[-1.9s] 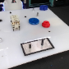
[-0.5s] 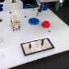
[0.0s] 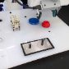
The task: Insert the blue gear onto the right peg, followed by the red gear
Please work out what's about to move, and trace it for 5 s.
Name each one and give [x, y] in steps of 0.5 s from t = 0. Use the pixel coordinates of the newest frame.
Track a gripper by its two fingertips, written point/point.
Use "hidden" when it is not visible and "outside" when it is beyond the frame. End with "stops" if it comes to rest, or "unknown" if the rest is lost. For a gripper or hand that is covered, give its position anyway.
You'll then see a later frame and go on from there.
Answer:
blue gear: [34, 21] [34, 21] [34, 21] [34, 21] [34, 21] [34, 21] [35, 21] [36, 21] [39, 20] [41, 18] [44, 17]
robot gripper: [39, 19]/[54, 16] [39, 20]/[54, 18] [34, 17]/[49, 15] [32, 19]/[48, 17] [31, 20]/[47, 18] [30, 21]/[45, 19] [30, 23]/[45, 20] [31, 24]/[44, 21] [33, 23]/[44, 21] [35, 20]/[47, 18] [37, 19]/[51, 17]

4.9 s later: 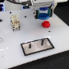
blue gear: [44, 16] [46, 19] [48, 23] [48, 32] [46, 39] [45, 40] [45, 38] [44, 40] [43, 43] [43, 44] [42, 44]
robot gripper: [37, 19]/[50, 17] [39, 22]/[53, 20] [40, 27]/[55, 24] [39, 36]/[56, 33] [38, 43]/[54, 40] [37, 43]/[53, 40] [37, 42]/[53, 39] [36, 44]/[52, 41] [35, 47]/[51, 44] [35, 47]/[53, 43] [35, 42]/[57, 38]

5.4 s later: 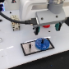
red gear: [46, 24] [46, 24] [46, 24] [46, 24] [46, 24] [46, 24] [48, 24] [51, 21] [53, 18] [51, 18] [51, 23]
robot gripper: [37, 35]/[58, 31] [38, 26]/[57, 23] [41, 23]/[58, 20] [43, 24]/[59, 22] [42, 26]/[57, 23] [41, 27]/[55, 25] [44, 27]/[53, 25] [46, 24]/[55, 22] [48, 21]/[58, 19] [46, 21]/[57, 19] [45, 26]/[57, 24]

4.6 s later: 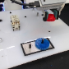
red gear: [51, 18] [51, 24] [52, 30] [50, 36] [48, 38] [48, 39] [47, 38] [47, 38] [47, 37] [46, 37] [46, 37]
robot gripper: [45, 21]/[56, 19] [45, 28]/[57, 26] [45, 34]/[58, 32] [44, 40]/[56, 37] [42, 42]/[54, 40] [42, 43]/[54, 40] [42, 42]/[54, 40] [41, 42]/[53, 40] [41, 41]/[53, 39] [40, 40]/[52, 38] [40, 41]/[52, 39]

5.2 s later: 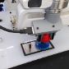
red gear: [45, 38] [45, 38] [46, 37] [45, 38] [45, 38] [45, 38] [45, 39] [46, 38] [47, 37] [46, 38] [45, 39]
robot gripper: [40, 42]/[52, 39] [39, 42]/[52, 40] [40, 41]/[52, 39] [39, 42]/[52, 39] [39, 42]/[52, 39] [39, 42]/[51, 40] [39, 42]/[51, 40] [40, 42]/[52, 40] [41, 41]/[53, 39] [40, 41]/[53, 39] [39, 42]/[51, 40]

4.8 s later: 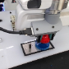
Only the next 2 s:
red gear: [45, 39] [45, 39] [45, 37] [45, 36] [45, 38]
robot gripper: [39, 42]/[51, 40] [39, 42]/[52, 40] [39, 41]/[51, 39] [39, 40]/[51, 38] [39, 42]/[51, 40]

